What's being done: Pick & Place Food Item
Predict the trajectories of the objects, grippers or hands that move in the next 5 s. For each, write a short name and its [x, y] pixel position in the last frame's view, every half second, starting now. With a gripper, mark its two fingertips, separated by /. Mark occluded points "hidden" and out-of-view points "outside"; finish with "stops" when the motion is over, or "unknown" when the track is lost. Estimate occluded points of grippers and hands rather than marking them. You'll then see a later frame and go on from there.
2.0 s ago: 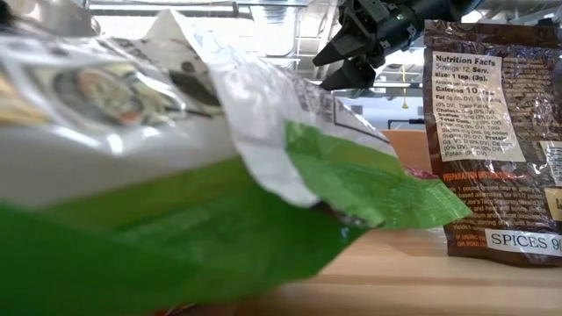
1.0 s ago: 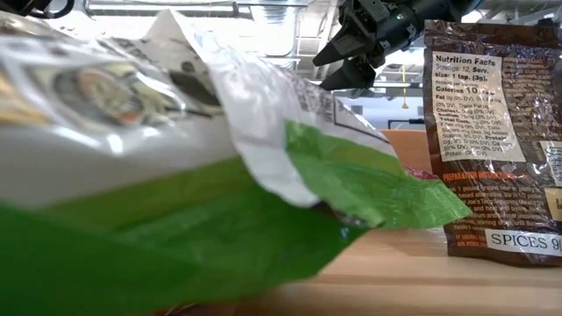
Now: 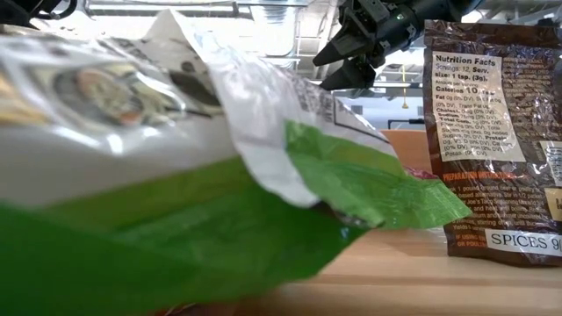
robot's left gripper: [117, 100]/[1, 40] [125, 41]/outside outside [177, 18]/outside [183, 45]/[183, 24] [165, 79]/[168, 64] [148, 110]/[152, 101] [135, 117]/[142, 108] [135, 119]/[143, 107] [124, 136]/[131, 128] [122, 136]/[128, 127]

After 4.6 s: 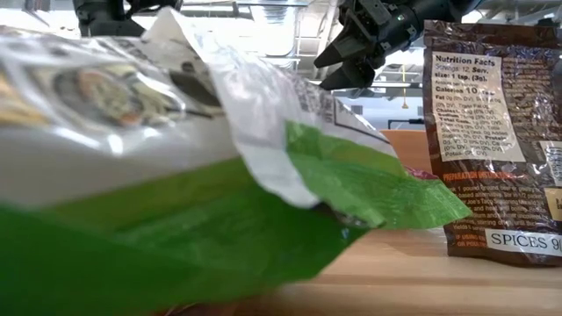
robot's left gripper: [126, 135]/[133, 125] [120, 139]/[126, 129] [105, 165]/[107, 158] [113, 164]/[117, 160] [114, 163]/[117, 160] [114, 163]/[117, 160] [114, 163]/[117, 160] [114, 163]/[117, 160] [115, 156]/[118, 151] [126, 123]/[129, 111] [135, 92]/[134, 71]

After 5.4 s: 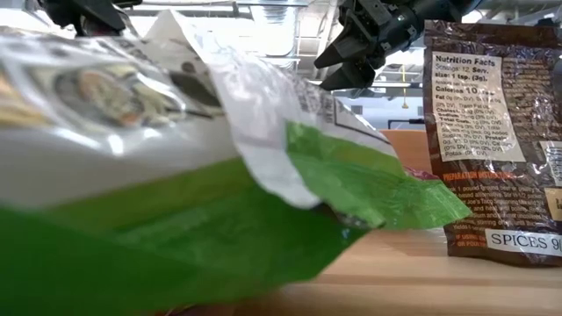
small food jar: [109, 47] [85, 36] hidden hidden hidden hidden hidden hidden hidden hidden hidden
robot's left gripper: [134, 62]/[125, 31] [109, 54]/[90, 14] [100, 97]/[84, 67] [95, 125]/[76, 104] [99, 143]/[77, 129] [106, 152]/[81, 142] [107, 152]/[79, 140] [107, 154]/[75, 140] [105, 127]/[71, 100] [136, 69]/[114, 31] [171, 52]/[166, 20]
robot's right gripper: [316, 66]/[319, 88] [316, 66]/[319, 88] [315, 71]/[318, 92] [307, 81]/[311, 100] [308, 74]/[312, 94] stops

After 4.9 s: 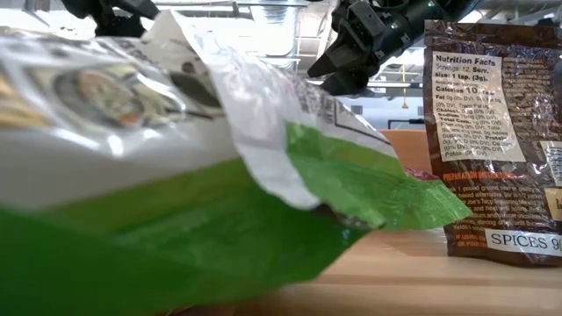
robot's left gripper: [168, 52]/[162, 18] [189, 44]/[187, 14] [207, 12]/outside [209, 16]/outside [217, 17]/outside [217, 18]/outside [214, 24]/outside stops
robot's right gripper: [309, 75]/[312, 94] [311, 64]/[311, 88] [315, 42]/[311, 76] [315, 15]/[308, 58] [316, 20]/[315, 54] [302, 23]/[302, 58] [275, 58]/[280, 83] [265, 88]/[273, 107] [266, 85]/[273, 110] [261, 106]/[270, 127] [263, 110]/[271, 129]

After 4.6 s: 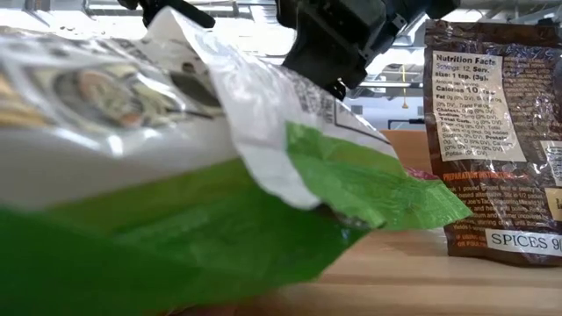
orange bin: [395, 160] [395, 160] [395, 160] [395, 160] [395, 160] [399, 162] [402, 163] stops
robot's right gripper: [263, 108]/[272, 129] [262, 114]/[270, 131] [258, 123]/[266, 139] [255, 120]/[264, 137] [257, 122]/[266, 139] [257, 117]/[266, 134] [237, 149]/[249, 156] [251, 161]/[261, 166] [251, 172]/[263, 177] [250, 178]/[263, 181] [237, 167]/[255, 172]

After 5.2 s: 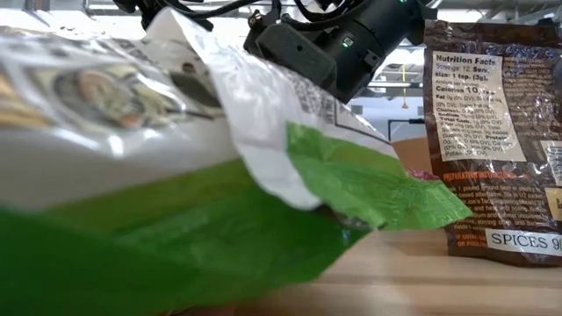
robot's left gripper: [212, 27]/outside [212, 27]/outside [212, 27]/outside [212, 27]/outside [210, 35]/[203, 10] [211, 35]/[202, 10] [237, 60]/[232, 38] [247, 71]/[239, 49] [256, 73]/[249, 49] [264, 71]/[258, 43] [277, 71]/[274, 45]
robot's right gripper: [237, 167]/[255, 173] [232, 171]/[253, 178] [238, 174]/[255, 179] [241, 175]/[252, 178] [242, 175]/[252, 177] [253, 124]/[262, 130] [251, 99]/[259, 108] [250, 99]/[259, 108] [249, 98]/[258, 107] stops

